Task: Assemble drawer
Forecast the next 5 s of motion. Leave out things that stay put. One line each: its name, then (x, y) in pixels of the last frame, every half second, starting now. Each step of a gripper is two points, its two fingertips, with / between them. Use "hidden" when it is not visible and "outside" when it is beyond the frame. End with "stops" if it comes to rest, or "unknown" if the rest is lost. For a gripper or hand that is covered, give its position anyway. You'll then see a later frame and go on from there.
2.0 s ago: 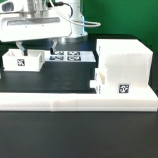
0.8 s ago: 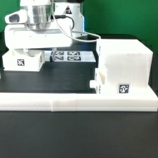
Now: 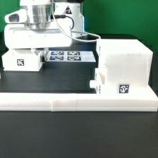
white drawer with knob: (23, 60) (28, 59) (35, 56) (39, 57) (46, 59) (53, 61) (64, 64) (72, 66) (74, 67) (79, 68) (83, 69)
gripper: (40, 62)/(41, 62) (45, 59)/(47, 59) (52, 55)/(53, 55) (52, 56)/(54, 56) (55, 57)/(56, 56) (57, 58)/(57, 57) (61, 61)/(62, 60) (62, 63)/(62, 62) (66, 65)/(66, 64) (73, 65)/(73, 65) (77, 66)/(77, 65)

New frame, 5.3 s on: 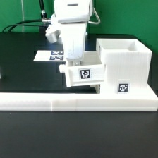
white drawer with knob: (85, 69) (86, 69) (86, 69) (87, 69) (90, 69) (92, 68) (92, 68) (92, 68) (92, 68) (92, 68) (101, 63)
white drawer cabinet box: (123, 67) (124, 67) (124, 67) (124, 68) (124, 68) (124, 68) (124, 68) (124, 68) (124, 68) (124, 68) (127, 66)
gripper: (76, 66)/(76, 65) (79, 66)/(79, 65) (79, 66)/(79, 66) (78, 66)/(78, 66) (79, 66)/(79, 66) (80, 66)/(80, 65) (82, 55)/(79, 48) (69, 47)/(66, 40) (56, 54)/(53, 46) (52, 64)/(49, 54) (69, 69)/(68, 57)

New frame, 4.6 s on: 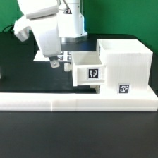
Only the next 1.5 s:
white drawer with knob: (92, 68) (103, 62) (114, 65) (115, 66)
white drawer cabinet box: (124, 68) (127, 66) (122, 66) (122, 66)
gripper: (55, 65)/(53, 55) (73, 70)/(72, 58) (85, 74)/(85, 62) (91, 76)/(91, 63)

